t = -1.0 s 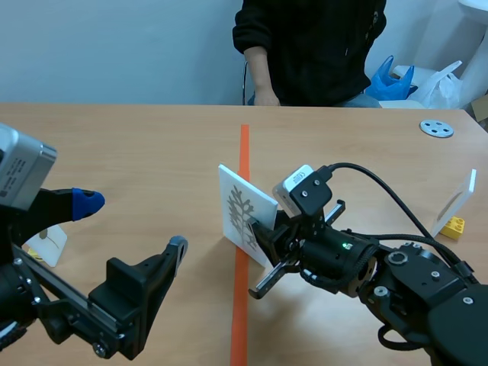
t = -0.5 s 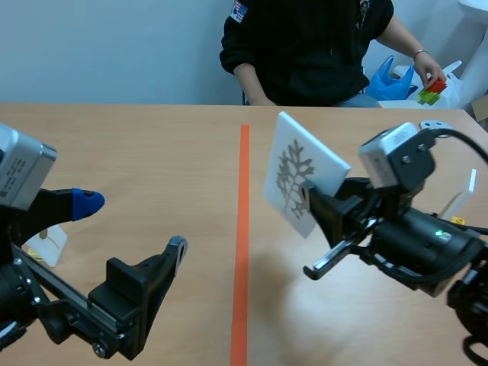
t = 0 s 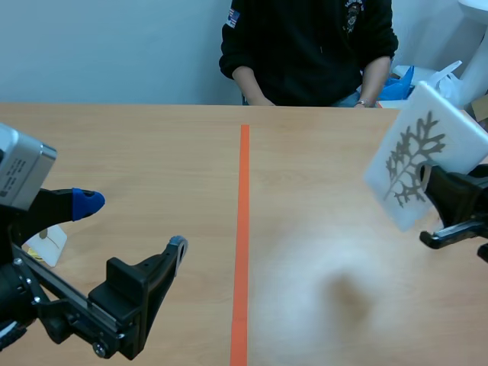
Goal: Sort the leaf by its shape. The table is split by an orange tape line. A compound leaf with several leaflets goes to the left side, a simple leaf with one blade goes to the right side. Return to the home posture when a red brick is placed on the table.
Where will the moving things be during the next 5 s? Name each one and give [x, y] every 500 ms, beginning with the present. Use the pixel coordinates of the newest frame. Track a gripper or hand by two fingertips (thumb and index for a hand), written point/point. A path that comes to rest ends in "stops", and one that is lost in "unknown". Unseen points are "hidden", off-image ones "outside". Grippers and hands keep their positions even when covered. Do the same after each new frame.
white card with branched leaf print: [419, 159] [440, 189] [439, 212] stops
hand on the left: [284, 115]/[281, 127] [299, 112]/[300, 124] [299, 115]/[300, 127] [299, 116]/[299, 128] [299, 116]/[299, 129] [303, 116]/[304, 128] [296, 142]/[292, 148] [281, 188]/[266, 183] [266, 233]/[239, 217] [264, 168]/[249, 167] [263, 115]/[256, 127]
hand on the right: [347, 121]/[348, 133] [316, 111]/[313, 123] [324, 117]/[321, 128] [325, 118]/[322, 129] [325, 118]/[323, 130] [326, 117]/[323, 129] outside outside outside outside outside
robot's right gripper: [424, 171]/[428, 170] [443, 199]/[447, 199] [442, 217]/[446, 217] [435, 211]/[456, 214] [448, 157]/outside [420, 142]/outside [320, 212]/[392, 180] [303, 222]/[374, 188] stops

